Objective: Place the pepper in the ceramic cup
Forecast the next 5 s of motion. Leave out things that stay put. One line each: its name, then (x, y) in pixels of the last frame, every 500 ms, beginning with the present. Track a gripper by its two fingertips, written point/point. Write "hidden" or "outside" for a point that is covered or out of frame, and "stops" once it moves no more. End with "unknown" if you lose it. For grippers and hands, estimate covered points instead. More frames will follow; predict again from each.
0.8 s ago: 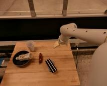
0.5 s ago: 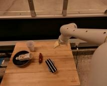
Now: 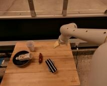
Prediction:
robot's right gripper: (54, 48)/(65, 45) (54, 48)/(65, 45) (54, 48)/(65, 45) (54, 48)/(64, 45) (46, 49)/(55, 45) (38, 54)/(48, 49) (38, 54)/(48, 49) (36, 58)/(44, 53) (36, 61)/(44, 56) (35, 63)/(44, 58) (37, 62)/(41, 60)

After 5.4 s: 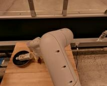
red pepper: (39, 58) (38, 52) (38, 46) (36, 41) (32, 38) (30, 36) (29, 36) (27, 35) (27, 39) (27, 40) (27, 40)
robot's right gripper: (39, 61)/(39, 60) (40, 57)/(41, 56) (41, 48)/(41, 48) (37, 43)/(37, 43) (32, 40)/(32, 39) (31, 39)/(32, 39) (30, 37)/(31, 37) (28, 37)/(29, 37) (28, 41)/(29, 41) (27, 43)/(30, 42) (25, 45)/(32, 41)

